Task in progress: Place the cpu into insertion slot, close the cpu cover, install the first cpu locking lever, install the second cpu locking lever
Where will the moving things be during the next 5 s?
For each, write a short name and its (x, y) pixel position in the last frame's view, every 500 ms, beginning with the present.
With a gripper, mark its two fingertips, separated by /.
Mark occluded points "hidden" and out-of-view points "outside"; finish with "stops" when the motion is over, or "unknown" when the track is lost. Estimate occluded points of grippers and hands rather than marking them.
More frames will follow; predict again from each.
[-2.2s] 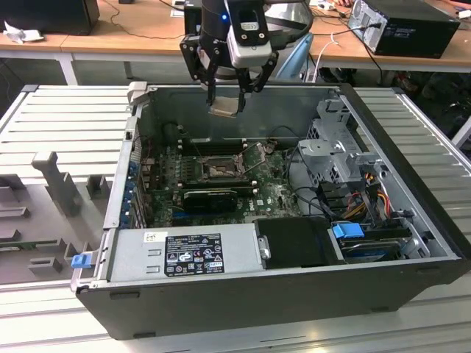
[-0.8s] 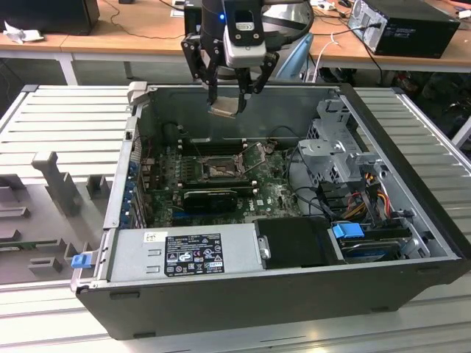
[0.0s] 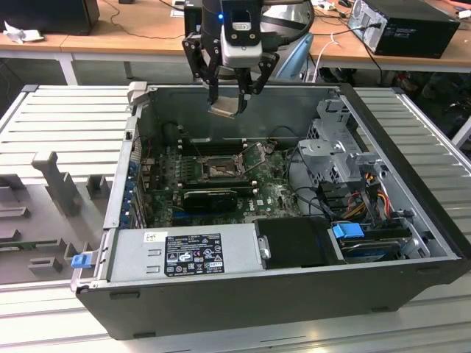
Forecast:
gripper: (240, 112)/(216, 105) (240, 112)/(216, 105) (240, 113)/(217, 104) (240, 114)/(218, 104) (241, 114)/(219, 104) (241, 115)/(220, 104) (241, 115)/(221, 104) (241, 116)/(222, 104) (241, 117)/(223, 104) stops

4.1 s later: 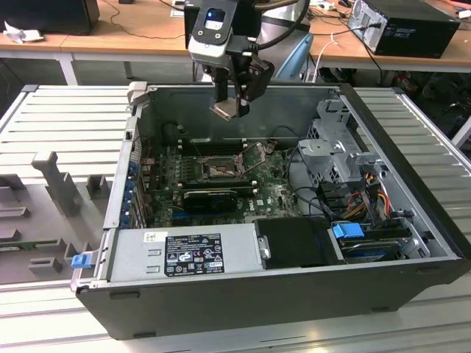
gripper: (241, 117)/(223, 104) (240, 118)/(225, 104) (240, 119)/(226, 105) (240, 119)/(227, 105) (240, 120)/(228, 105) (239, 120)/(229, 105) (239, 120)/(230, 105) (239, 121)/(231, 105) (238, 122)/(232, 106) stops

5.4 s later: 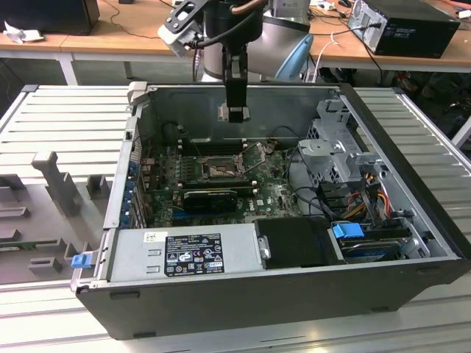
square CPU chip: (234, 113) (233, 119) (232, 124) (232, 127) (231, 128) (231, 131) (230, 134) (230, 137) (229, 140) (229, 144) (228, 148)
gripper: (236, 125)/(235, 109) (235, 130)/(235, 114) (234, 135)/(233, 119) (234, 137)/(232, 121) (234, 138)/(232, 122) (233, 141)/(231, 125) (232, 143)/(231, 127) (232, 147)/(230, 131) (232, 150)/(230, 134) (231, 153)/(230, 137) (231, 158)/(228, 142)

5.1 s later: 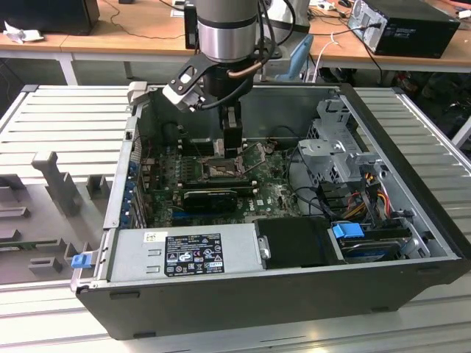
square CPU chip: (228, 149) (228, 151) (227, 154) (226, 155) (226, 157) (225, 159) (224, 160) (224, 161) stops
gripper: (231, 159)/(228, 143) (230, 162)/(227, 146) (229, 164)/(227, 148) (229, 167)/(226, 151) (227, 169)/(225, 154) (227, 168)/(225, 153) (225, 170)/(224, 155) (224, 172)/(223, 157) stops

